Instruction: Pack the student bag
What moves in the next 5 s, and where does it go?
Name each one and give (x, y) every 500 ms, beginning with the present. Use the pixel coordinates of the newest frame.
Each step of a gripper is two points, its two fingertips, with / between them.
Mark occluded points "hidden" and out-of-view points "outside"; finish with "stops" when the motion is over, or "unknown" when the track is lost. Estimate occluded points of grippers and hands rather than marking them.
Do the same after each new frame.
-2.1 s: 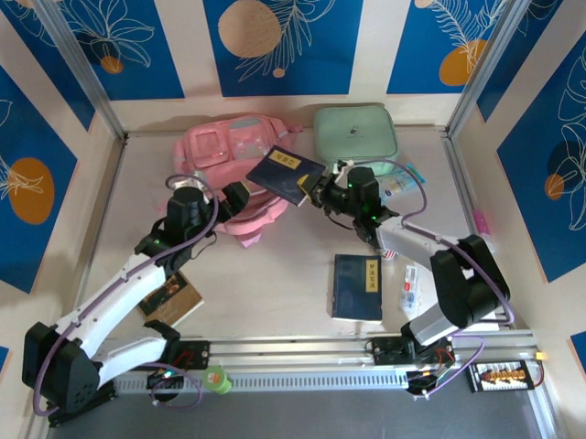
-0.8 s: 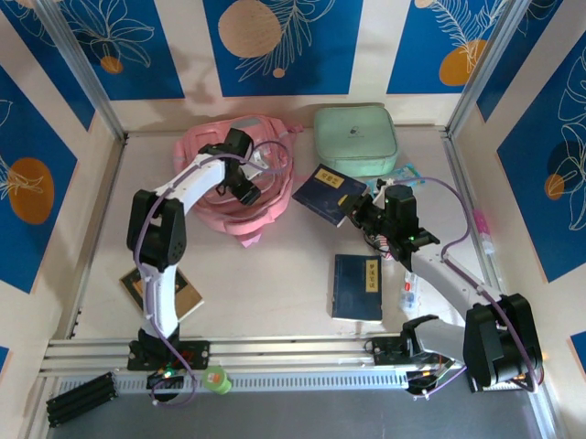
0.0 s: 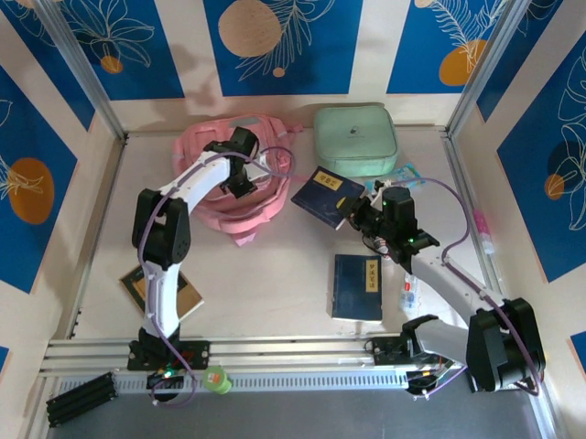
pink backpack: (233, 175) (252, 188) (259, 190) (259, 191) (260, 191) (260, 191) (256, 193) (243, 196) stops
dark navy book with yellow label: (328, 197) (333, 201) (299, 206) (276, 185) hidden hidden hidden hidden hidden hidden hidden
blue book with yellow label: (357, 287) (357, 287) (357, 287) (357, 287) (357, 287) (357, 287) (357, 287) (357, 287) (349, 279) (340, 272) (335, 267)
robot's left gripper: (241, 189)/(242, 190) (253, 165)/(253, 165) (266, 162)/(267, 162) (268, 161)/(269, 162) (269, 161)/(270, 161) (270, 162)/(271, 163) (258, 180)/(259, 181) (229, 185)/(258, 191) (227, 182)/(256, 185) (248, 195)/(275, 196) (290, 233)/(316, 233)
robot's right gripper: (340, 204)/(342, 205) (345, 209)/(346, 210) (312, 210)/(314, 211) (286, 186)/(287, 187) (273, 180)/(274, 182) (279, 191)/(284, 202) (316, 215)/(326, 229) (343, 240)/(360, 254) (335, 254)/(352, 266) (318, 235)/(332, 248) (352, 232)/(365, 241)

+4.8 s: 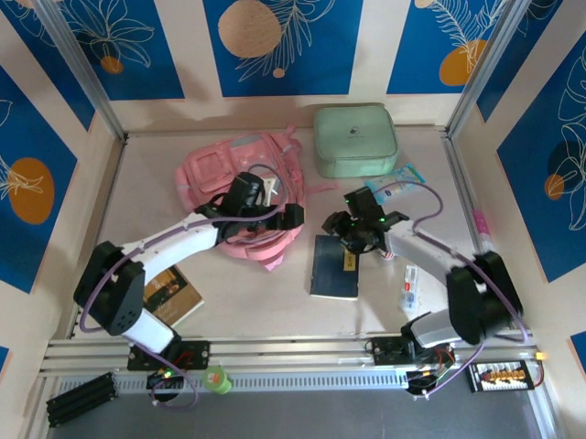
blue book with yellow label: (335, 267) (335, 267) (335, 267) (335, 267) (338, 266) (341, 265) (335, 244) (330, 222) (324, 199) (318, 170) (318, 161)
robot's left gripper: (276, 218)/(302, 217) (307, 243)/(329, 243) (308, 253)/(327, 254) (312, 255)/(328, 255) (316, 256)/(331, 256) (321, 254)/(333, 253) (331, 254)/(340, 254) (325, 243)/(328, 243) (306, 188)/(308, 188) (301, 169)/(302, 168) (304, 154)/(305, 152)
robot's right gripper: (329, 229)/(344, 241) (364, 252)/(374, 258) (358, 262)/(366, 265) (360, 264)/(363, 266) (360, 265)/(364, 266) (362, 265)/(364, 266) (360, 264)/(361, 265) (357, 241)/(370, 248) (345, 215)/(361, 228) (321, 191)/(329, 206) (323, 170)/(325, 187)

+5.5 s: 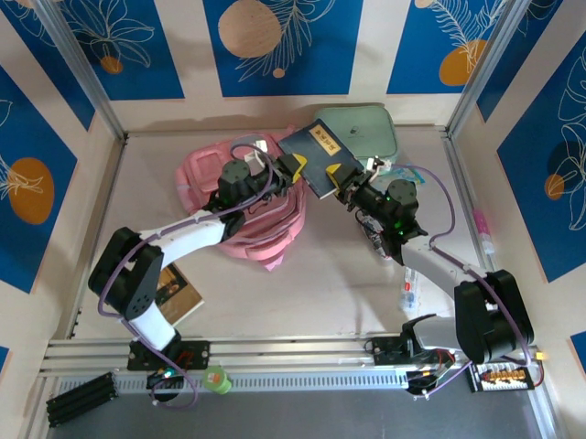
pink backpack: (243, 196) (243, 196) (243, 196) (243, 196) (243, 196) (246, 198) (247, 202) (254, 201) (258, 200) stops
blue book with yellow label: (320, 157) (331, 172) (343, 182) (347, 186) (349, 187) (360, 193) (331, 220) (301, 207) (276, 191) (261, 183) hidden
robot's left gripper: (303, 161)/(303, 160) (262, 181)/(280, 171) (244, 187)/(272, 201) (245, 209)/(257, 222) (251, 210)/(257, 219) (250, 194)/(251, 195) (237, 175)/(238, 176) (252, 175)/(253, 175) (260, 171)/(260, 171) stops
robot's right gripper: (329, 168)/(329, 172) (339, 184)/(339, 186) (351, 191)/(352, 193) (355, 197)/(356, 198) (354, 197)/(355, 198) (367, 202)/(368, 204) (342, 227)/(343, 229) (309, 219)/(310, 221) (284, 198)/(285, 200) (266, 184)/(268, 187) (267, 184)/(272, 197)

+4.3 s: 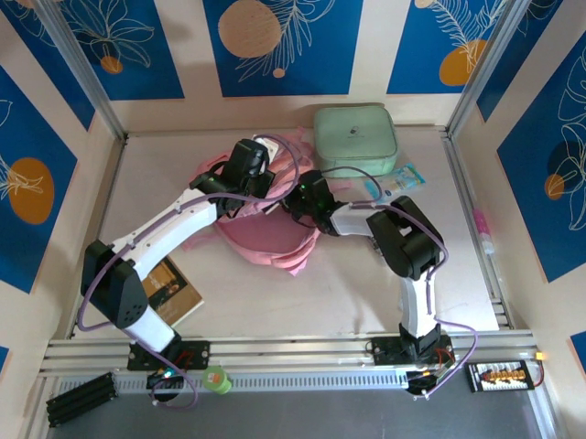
pink backpack: (259, 199) (259, 197) (259, 196) (262, 188) stops
brown book: (161, 292) (161, 292) (161, 292) (161, 292) (161, 292) (161, 292) (183, 283) (209, 279) (232, 278) stops
robot's left gripper: (260, 171)/(261, 171) (259, 170)/(260, 171) (260, 175)/(261, 176) (274, 186)/(285, 191) (210, 203)/(235, 199) (164, 268)/(191, 250) (187, 267)/(212, 251) (244, 260)/(266, 243) (227, 248)/(253, 233) (197, 278)/(222, 262) (204, 280)/(222, 269)
robot's right gripper: (275, 193)/(276, 195) (261, 178)/(265, 186) (286, 194)/(292, 209) (329, 223)/(344, 236) (329, 203)/(350, 213) (302, 204)/(329, 212) (300, 204)/(327, 212) (301, 205)/(327, 214) (289, 223)/(315, 226) (243, 258)/(260, 251) (252, 266)/(262, 262)

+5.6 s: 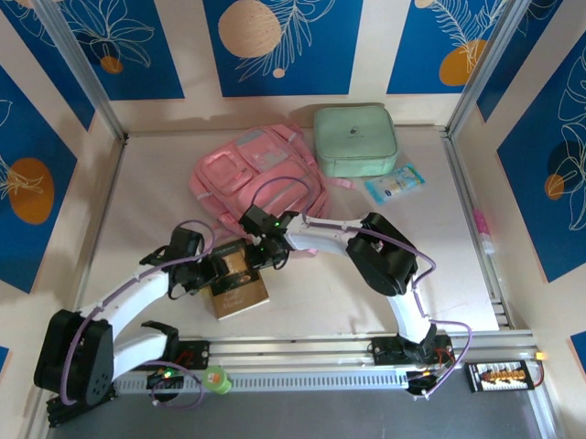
brown book: (233, 277) (238, 275) (245, 270) (245, 270) (237, 237) (236, 191) (242, 156) (245, 153) (249, 160) (268, 162) (286, 165)
robot's left gripper: (207, 283)/(224, 272) (213, 281)/(224, 274) (222, 267)/(229, 262) (226, 264)/(230, 260) (217, 244)/(219, 243) (223, 186)/(225, 185) (227, 159)/(228, 157) (231, 156)/(231, 154) (231, 167)/(231, 164) (229, 181)/(229, 179) (225, 194)/(230, 184)
robot's right gripper: (254, 265)/(263, 262) (257, 264)/(264, 262) (260, 260)/(267, 259) (260, 260)/(266, 259) (257, 235)/(269, 234) (279, 195)/(294, 206) (269, 181)/(274, 204) (260, 163)/(261, 186) (266, 159)/(265, 181) (270, 177)/(272, 188) (275, 183)/(276, 186)

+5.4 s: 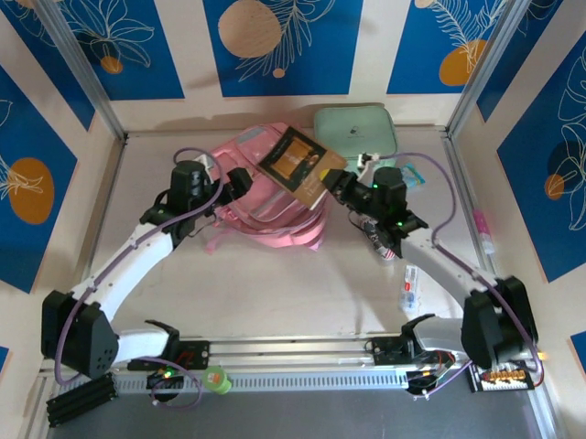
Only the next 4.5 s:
pink backpack: (262, 185) (262, 185) (262, 185) (262, 185) (263, 187) (268, 190) (274, 193) (277, 196) (278, 195) (274, 193)
brown book: (301, 167) (336, 177) (370, 187) (367, 187) (372, 191) (343, 189) (314, 187) (292, 177) hidden hidden
robot's left gripper: (222, 192)/(247, 178) (272, 188)/(301, 199) (283, 193)/(299, 205) (285, 196)/(293, 202) (287, 194)/(288, 194) (283, 169)/(284, 169) (284, 168)/(285, 168) (284, 169)/(285, 169) (280, 165)/(281, 165) (276, 164)/(276, 164)
robot's right gripper: (323, 174)/(325, 176) (386, 180)/(389, 182) (384, 196)/(387, 198) (382, 196)/(384, 198) (387, 202)/(389, 204) (365, 209)/(368, 211) (328, 209)/(330, 211) (316, 189)/(318, 191) (288, 179)/(292, 182) (300, 178)/(310, 191)

